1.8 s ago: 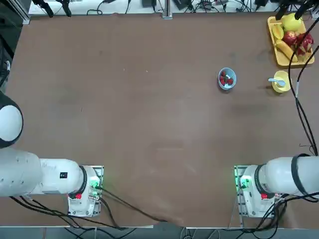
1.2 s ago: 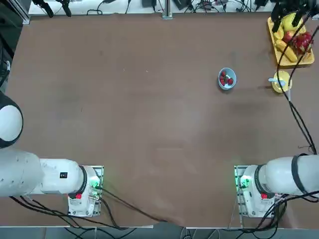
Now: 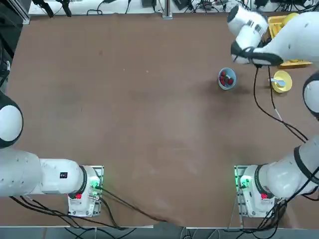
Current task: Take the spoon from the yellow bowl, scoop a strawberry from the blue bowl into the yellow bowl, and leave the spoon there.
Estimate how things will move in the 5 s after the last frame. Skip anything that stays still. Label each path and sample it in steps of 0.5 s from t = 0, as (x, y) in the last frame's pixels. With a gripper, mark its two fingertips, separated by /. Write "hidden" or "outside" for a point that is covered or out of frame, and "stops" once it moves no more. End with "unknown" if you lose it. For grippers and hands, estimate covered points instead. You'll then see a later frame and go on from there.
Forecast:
right gripper: (269, 61)/(281, 52) (269, 74)/(276, 63) (269, 81)/(274, 70) (270, 84)/(272, 73) (270, 85)/(272, 74) stops

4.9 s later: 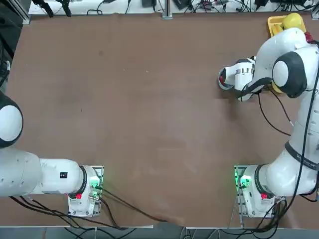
right gripper: (270, 84)/(271, 76) (270, 82)/(271, 77) (270, 81)/(271, 78) (270, 81)/(271, 79) (270, 81)/(271, 79) (270, 81)/(271, 79) (270, 80)/(271, 78) (271, 78)/(271, 76) (271, 70)/(272, 69) (267, 61)/(268, 60) (259, 56)/(261, 56)

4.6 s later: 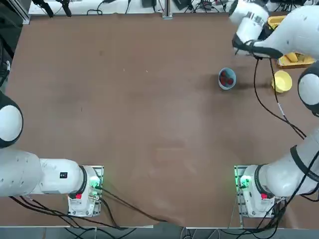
light blue spoon: hidden (250, 64) (242, 63) (233, 64) (230, 68) (230, 70) (229, 72) (228, 72) stops
right gripper: (265, 58)/(267, 57) (256, 55)/(259, 55) (244, 56)/(248, 57) (237, 57)/(241, 59) (233, 61)/(236, 63) (234, 64)/(237, 67) (233, 67)/(236, 70) (232, 67)/(235, 70) stops

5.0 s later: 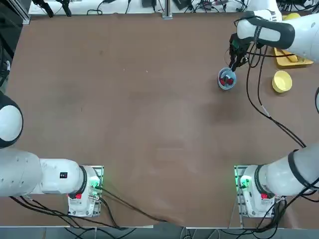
right gripper: (230, 67)/(233, 71) (230, 67)/(233, 71) (230, 67)/(233, 71) (230, 67)/(233, 70) (229, 66)/(233, 70) (229, 67)/(233, 71) (229, 69)/(232, 72) (229, 70)/(232, 73) (229, 71)/(233, 74) (229, 73)/(233, 75) (230, 74)/(233, 76)

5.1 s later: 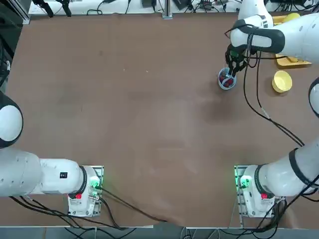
right gripper: (230, 75)/(233, 76) (230, 74)/(234, 75) (229, 74)/(232, 74) (228, 73)/(232, 73) (227, 72)/(231, 72) (226, 72)/(230, 72) (225, 72)/(228, 72) (223, 73)/(227, 73) (222, 75)/(225, 74) (221, 76)/(224, 75) (220, 77)/(223, 75)

